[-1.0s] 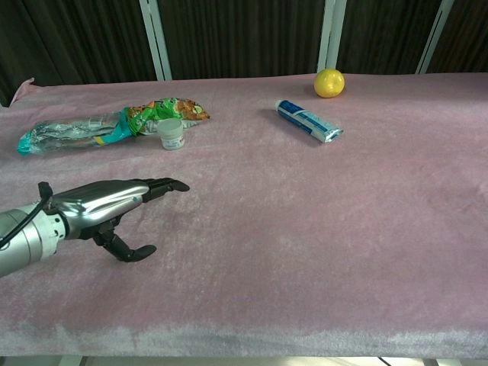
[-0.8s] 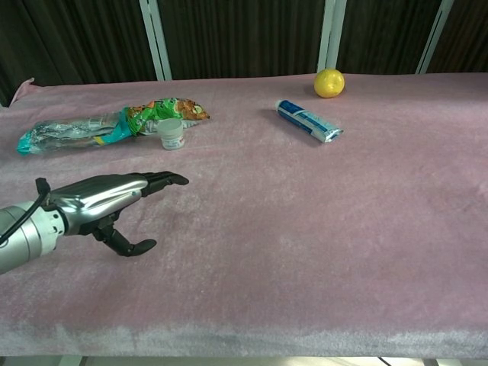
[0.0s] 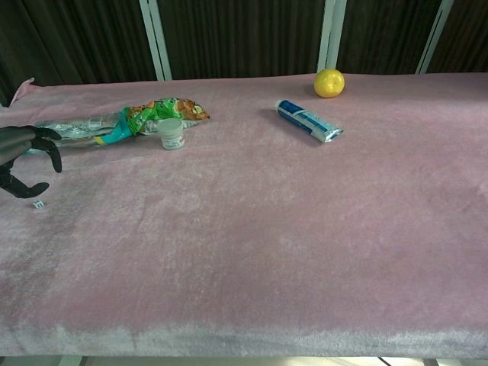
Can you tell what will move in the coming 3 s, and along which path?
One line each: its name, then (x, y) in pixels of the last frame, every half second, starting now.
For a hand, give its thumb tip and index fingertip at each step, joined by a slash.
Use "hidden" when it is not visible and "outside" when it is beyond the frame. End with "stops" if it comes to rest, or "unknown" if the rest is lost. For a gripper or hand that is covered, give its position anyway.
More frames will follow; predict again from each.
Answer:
small white die: (39, 204) (39, 204) (39, 204) (48, 196) (115, 188) (190, 203) (204, 225)
robot hand: (47, 185)/(59, 170) (39, 200)/(47, 188) (37, 206)/(43, 198) (47, 199)/(52, 192) (96, 177)/(103, 153) (93, 166)/(111, 106) (34, 178)/(58, 103)

